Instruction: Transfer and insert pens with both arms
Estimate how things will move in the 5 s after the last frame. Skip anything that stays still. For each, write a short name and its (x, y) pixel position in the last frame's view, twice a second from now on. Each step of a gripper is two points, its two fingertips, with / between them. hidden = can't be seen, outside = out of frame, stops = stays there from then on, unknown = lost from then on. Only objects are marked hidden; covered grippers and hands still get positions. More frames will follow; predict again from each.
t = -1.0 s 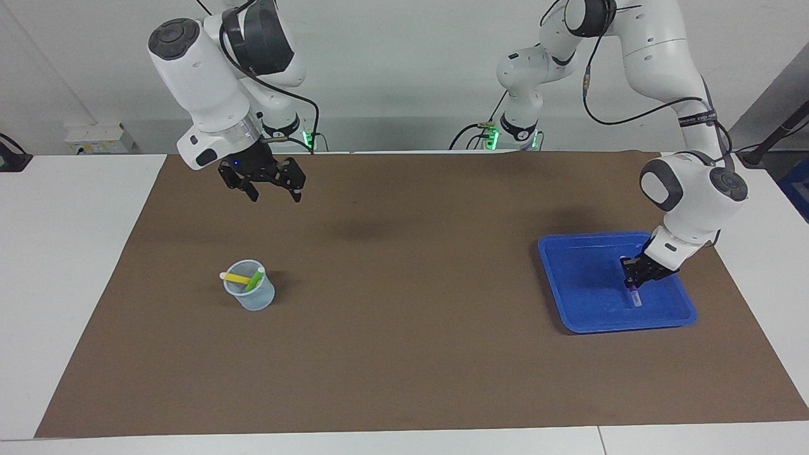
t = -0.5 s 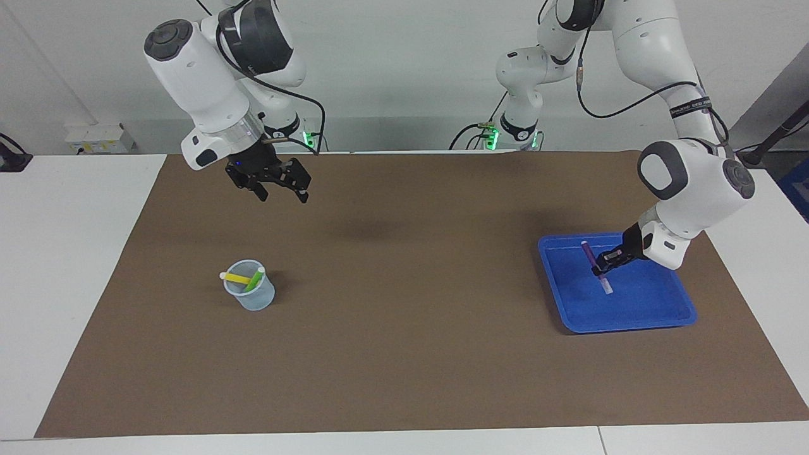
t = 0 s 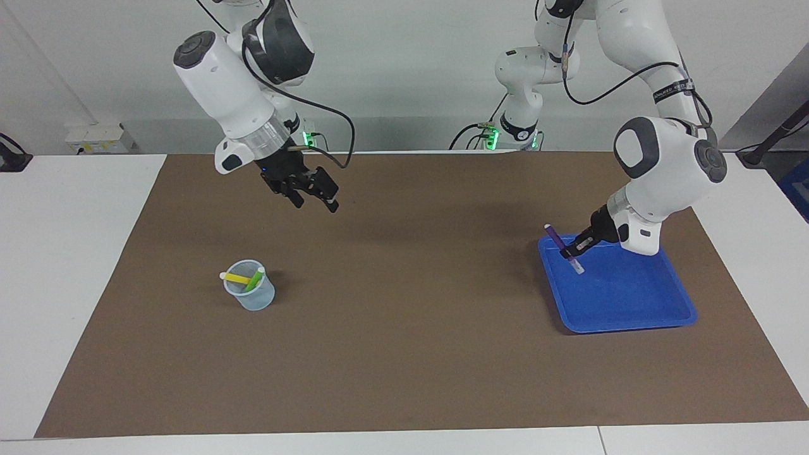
purple pen: (565, 249) (514, 242) (463, 241) (436, 233) (430, 231) (430, 231) (428, 230) (425, 231) (411, 235) (364, 238) (284, 228)
robot's left gripper: (554, 253)/(557, 250) (506, 247)/(507, 242) (466, 250)/(467, 244) (437, 241)/(438, 236) (431, 239)/(432, 234) (431, 239)/(432, 234) (430, 238)/(430, 233) (429, 238)/(430, 233) (436, 244)/(438, 216) (450, 237)/(458, 212) (490, 234)/(516, 221)
robot's right gripper: (323, 207)/(354, 211) (388, 219)/(418, 221) (416, 216)/(447, 215) (412, 217)/(443, 214) (407, 225)/(426, 223) (407, 225)/(425, 224) (415, 224)/(423, 223) (416, 224)/(423, 223) (411, 228)/(417, 227) (342, 233)/(349, 233) (263, 216)/(271, 216)

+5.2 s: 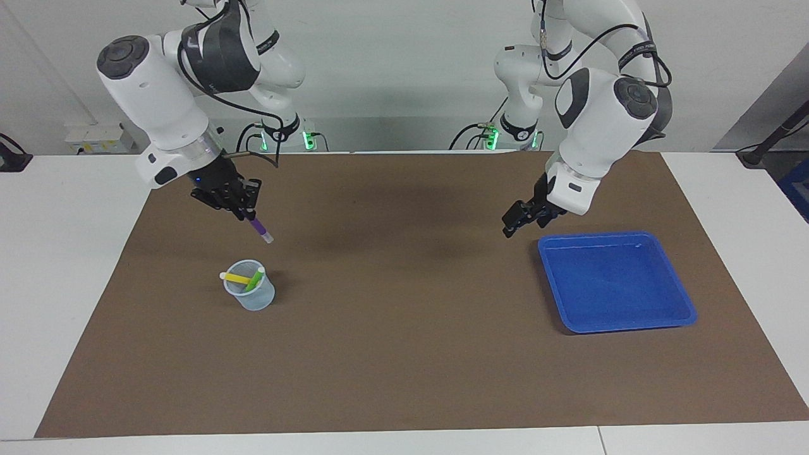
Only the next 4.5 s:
purple pen: (255, 224) (229, 246) (228, 266) (238, 274) (240, 276) (240, 278) (241, 279) stops
robot's left gripper: (507, 235)/(538, 226) (551, 230)/(592, 230) (565, 224)/(607, 225) (604, 216)/(646, 218) (619, 196)/(662, 199) (617, 191)/(661, 194) (618, 187)/(664, 188) (612, 177)/(655, 177) stops
robot's right gripper: (245, 217)/(253, 217) (210, 239)/(219, 238) (217, 264)/(226, 263) (229, 268)/(238, 267) (229, 271)/(237, 269) (229, 272)/(237, 271) (232, 274)/(240, 273) (230, 275)/(238, 274) (212, 273)/(250, 269) (202, 235)/(245, 231)

